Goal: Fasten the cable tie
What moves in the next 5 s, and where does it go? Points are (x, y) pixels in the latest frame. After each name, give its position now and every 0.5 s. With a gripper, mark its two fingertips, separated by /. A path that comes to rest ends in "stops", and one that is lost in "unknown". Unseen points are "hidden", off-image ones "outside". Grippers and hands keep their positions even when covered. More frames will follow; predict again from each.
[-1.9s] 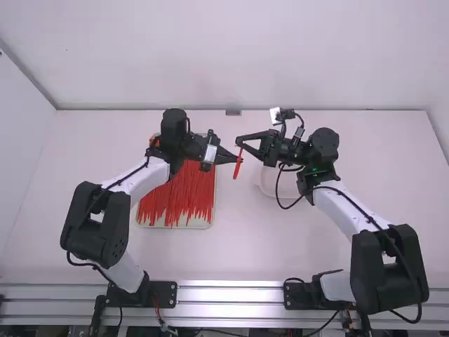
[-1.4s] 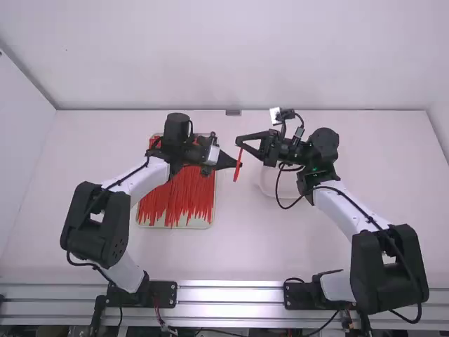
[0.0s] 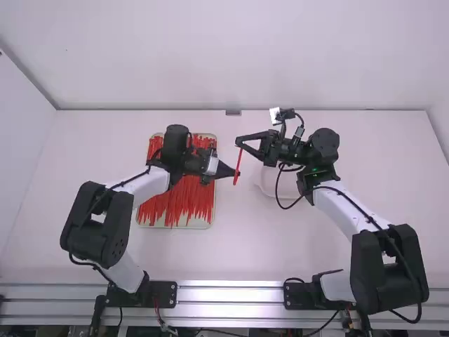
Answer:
robot's left gripper: (239, 174)/(239, 174) (238, 177)/(238, 177) (238, 179)/(238, 179) (237, 185)/(237, 185) stops
robot's right gripper: (237, 140)/(237, 140) (237, 140)/(237, 140) (234, 141)/(234, 141) (234, 142)/(234, 142) (234, 142)/(234, 142) (234, 144)/(234, 144) (234, 143)/(234, 143) (236, 140)/(236, 140) (236, 140)/(236, 140) (239, 138)/(239, 138) (243, 138)/(246, 130)

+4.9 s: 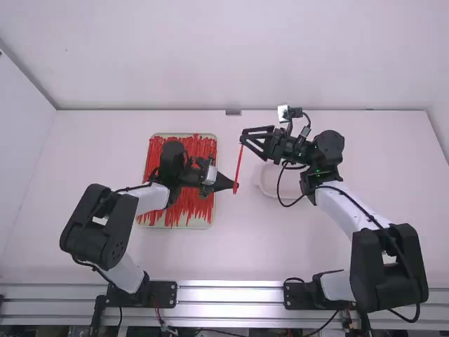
red cable tie: (238, 171) (238, 160) (237, 150) (239, 147) (242, 152) (255, 152) (271, 151) (279, 156) (279, 160) (286, 162) (283, 173)
robot's left gripper: (239, 186)/(239, 186) (240, 181)/(240, 181) (241, 169)/(241, 169) (242, 170)/(242, 170) (245, 175)/(245, 175) (246, 164)/(243, 188) (245, 164)/(241, 190) (243, 163)/(243, 186) (230, 156)/(241, 175) (221, 153)/(232, 172) (221, 155)/(232, 175)
robot's right gripper: (241, 137)/(243, 132) (253, 141)/(256, 128) (248, 162)/(251, 145) (236, 168)/(238, 150) (236, 158)/(236, 158) (247, 153)/(247, 153) (267, 151)/(267, 151) (271, 157)/(271, 157) (272, 162)/(272, 162) (283, 160)/(283, 160) (277, 164)/(287, 165)

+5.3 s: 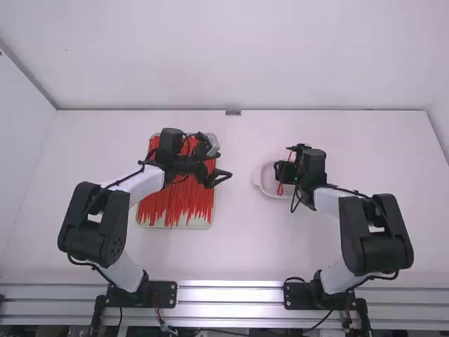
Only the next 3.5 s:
robot's left gripper: (221, 155)/(232, 175) (215, 156)/(228, 176) (210, 158)/(224, 178) (196, 152)/(211, 168) (171, 169)/(185, 174) (157, 197)/(163, 198) (154, 206)/(154, 206) (150, 197)/(150, 197)
robot's right gripper: (275, 164)/(291, 165) (277, 161)/(298, 163) (278, 168)/(305, 170) (296, 169)/(321, 172) (306, 194)/(323, 195) (311, 205)/(317, 205) (319, 196)/(319, 196) (323, 192)/(323, 192)

